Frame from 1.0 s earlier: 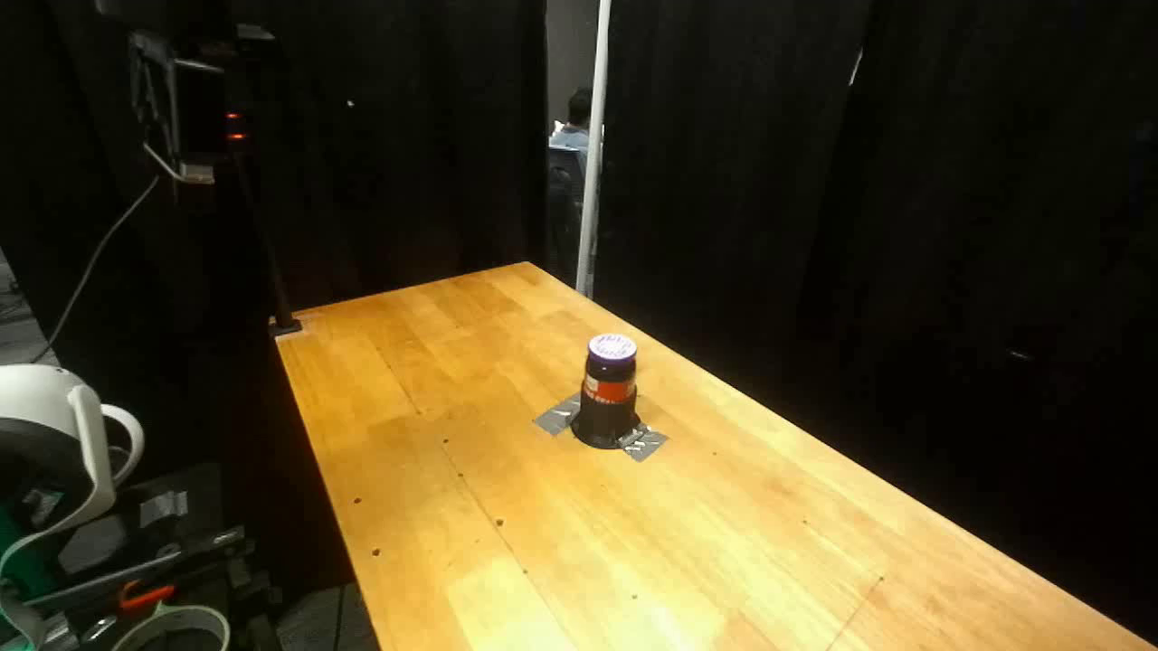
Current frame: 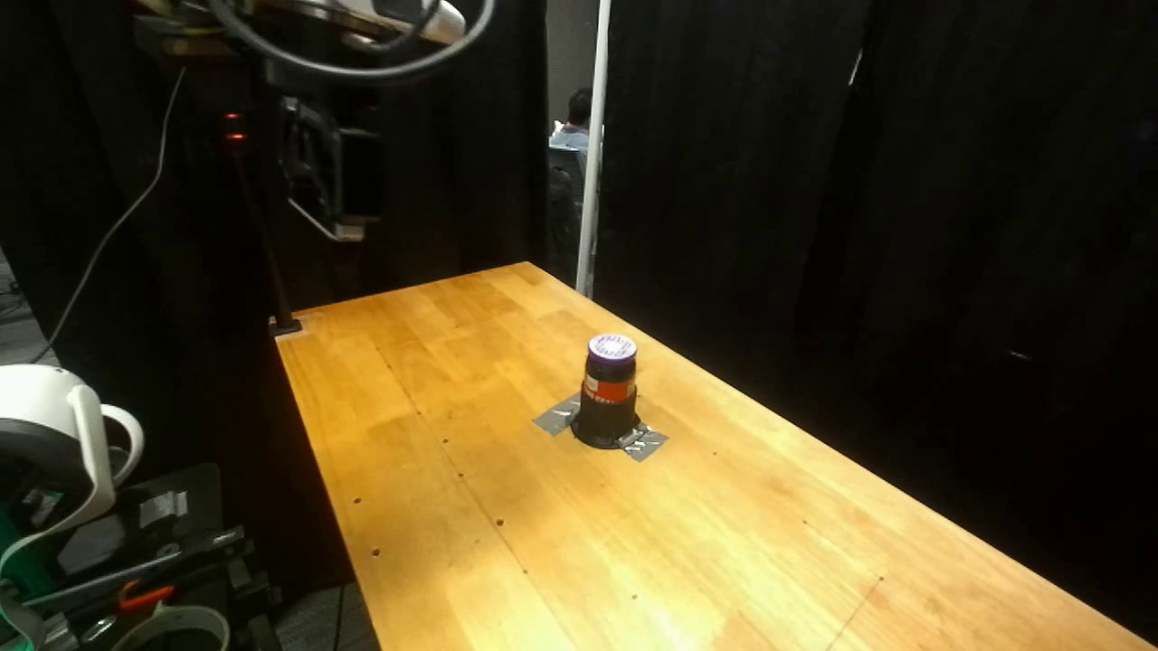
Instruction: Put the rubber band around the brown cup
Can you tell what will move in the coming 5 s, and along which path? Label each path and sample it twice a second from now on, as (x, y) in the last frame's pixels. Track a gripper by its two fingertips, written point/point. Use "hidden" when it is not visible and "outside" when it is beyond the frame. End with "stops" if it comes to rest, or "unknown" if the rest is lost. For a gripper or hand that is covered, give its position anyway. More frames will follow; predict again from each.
rubber band: (324, 221) (478, 263) (559, 295) (593, 313) (628, 331) (623, 348) (608, 353) (596, 356) (593, 364) (593, 371) (589, 381)
gripper: (338, 261)/(304, 225) (508, 298)/(455, 266) (583, 321)/(533, 294) (632, 333)/(584, 312) (653, 353)/(605, 334) (645, 376)/(599, 355) (630, 374)/(583, 353) (607, 383)/(559, 359) (594, 391)/(556, 372) (564, 397)/(554, 391) (547, 408)/(539, 403)

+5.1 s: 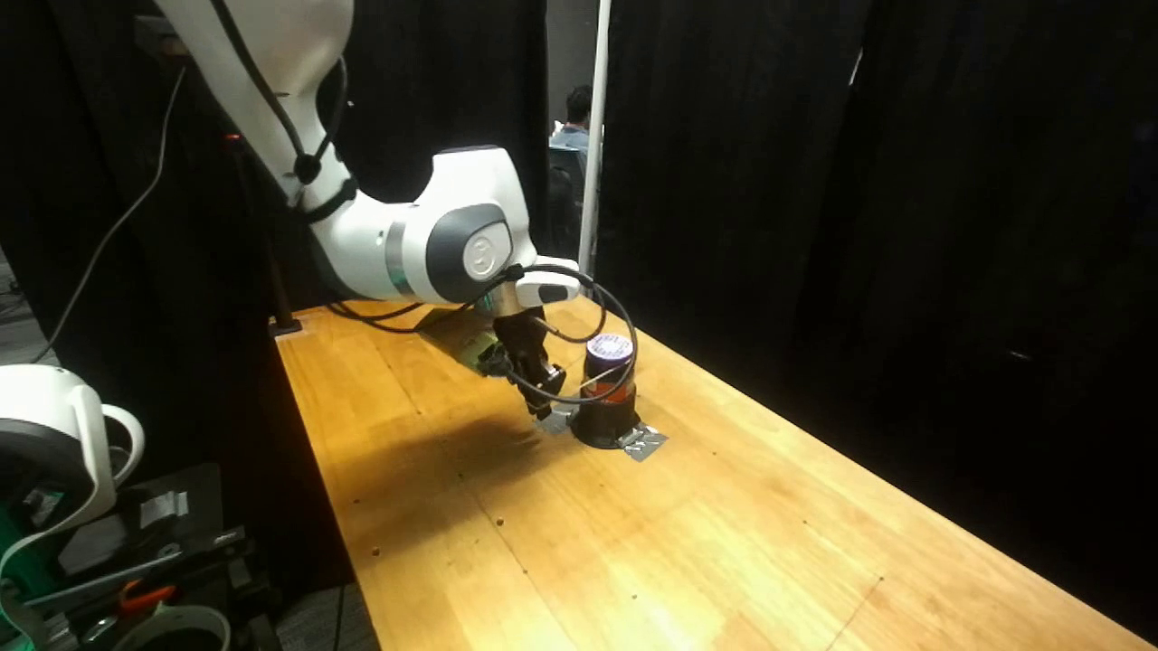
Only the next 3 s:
rubber band: (588, 383) (599, 378) (609, 373) stops
gripper: (542, 412)/(534, 407) (544, 405)/(535, 400) (567, 344)/(558, 340) (496, 389)/(489, 384) (485, 485)/(467, 478) (483, 527)/(441, 508) (489, 429)/(448, 415)

